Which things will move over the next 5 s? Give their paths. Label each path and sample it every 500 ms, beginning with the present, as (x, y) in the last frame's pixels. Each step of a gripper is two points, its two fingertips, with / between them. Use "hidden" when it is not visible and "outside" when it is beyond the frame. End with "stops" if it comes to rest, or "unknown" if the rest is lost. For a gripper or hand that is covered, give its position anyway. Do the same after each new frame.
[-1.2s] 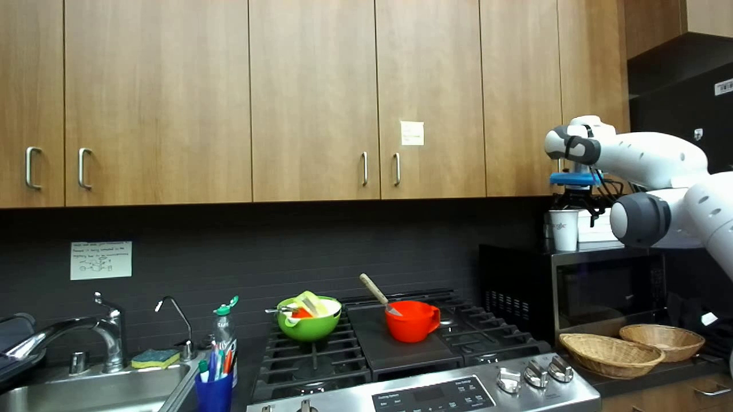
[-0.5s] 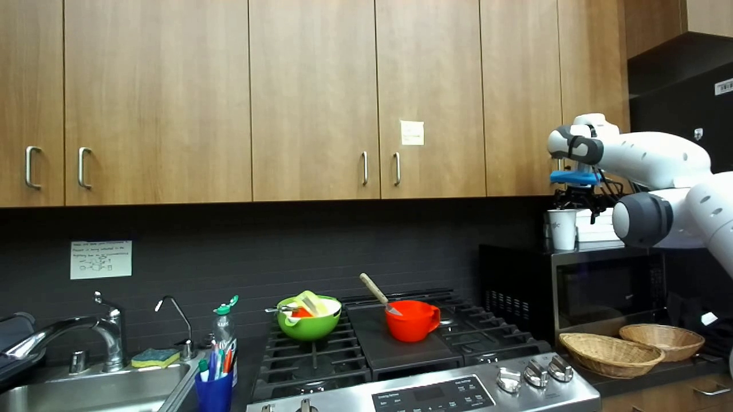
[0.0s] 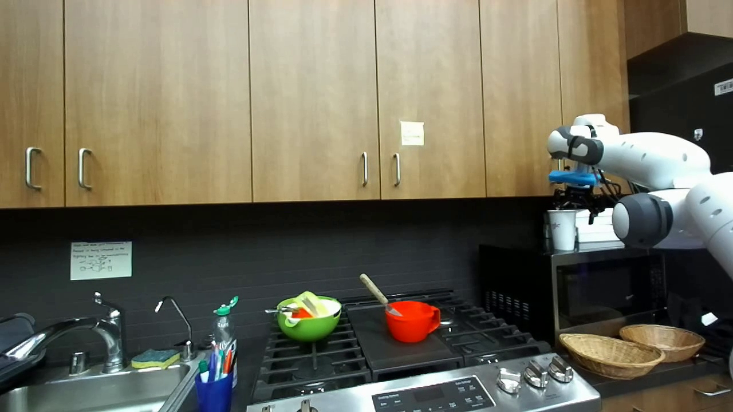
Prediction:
gripper: (589, 224)/(561, 218) (588, 219)/(563, 210) (592, 213)/(568, 203) (610, 220)/(589, 210) (634, 255)/(613, 246) stops

